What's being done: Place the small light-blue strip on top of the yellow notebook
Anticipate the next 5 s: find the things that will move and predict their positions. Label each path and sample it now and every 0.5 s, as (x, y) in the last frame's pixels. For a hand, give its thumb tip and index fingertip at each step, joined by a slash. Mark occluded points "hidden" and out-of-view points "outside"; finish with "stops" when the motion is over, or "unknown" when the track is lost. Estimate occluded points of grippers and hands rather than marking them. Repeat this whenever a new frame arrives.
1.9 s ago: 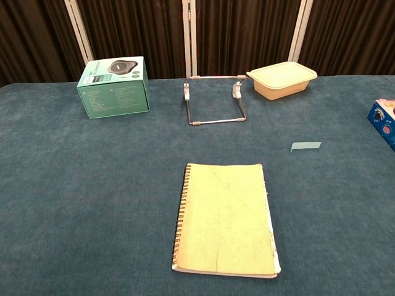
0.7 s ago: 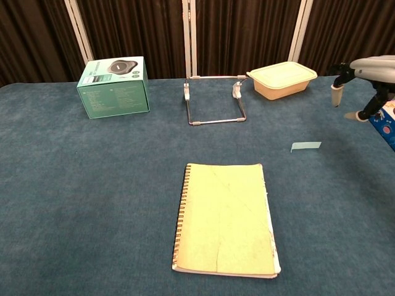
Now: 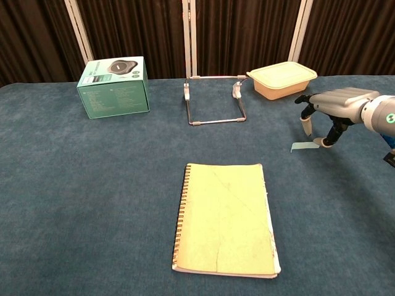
small light-blue paper strip: (305, 146) (305, 146) (301, 147) (257, 153) (239, 183) (227, 189) stops
right robot hand: (314, 141)/(309, 136) (308, 144)/(307, 142) (302, 146)/(302, 144) (259, 151)/(258, 149) (241, 178)/(240, 177) (241, 188)/(195, 146) (281, 141)/(232, 91) outside outside outside outside
left robot hand: outside outside outside outside outside outside outside (90, 115)/(127, 129) (162, 146)/(189, 164) (205, 168)/(227, 188) (213, 178)/(232, 198)

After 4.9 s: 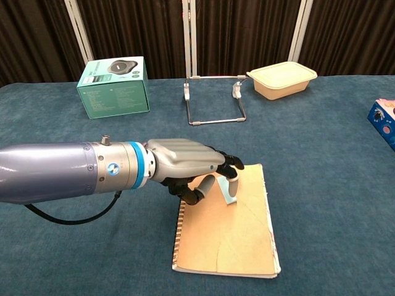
small light-blue paper strip: (227, 189) (230, 195) (231, 196) (231, 196) (231, 195) (231, 195) (231, 195) (230, 191) (231, 195) (231, 197) (230, 189)
left robot hand: (212, 176)/(232, 196) (215, 187)/(234, 206) (217, 190)/(236, 208) (216, 190)/(235, 208) (214, 188)/(234, 206) (210, 191)/(230, 208) (206, 193)/(226, 210) (210, 184)/(231, 202) (213, 193)/(232, 211) (215, 193)/(235, 211) (208, 123)/(239, 134)

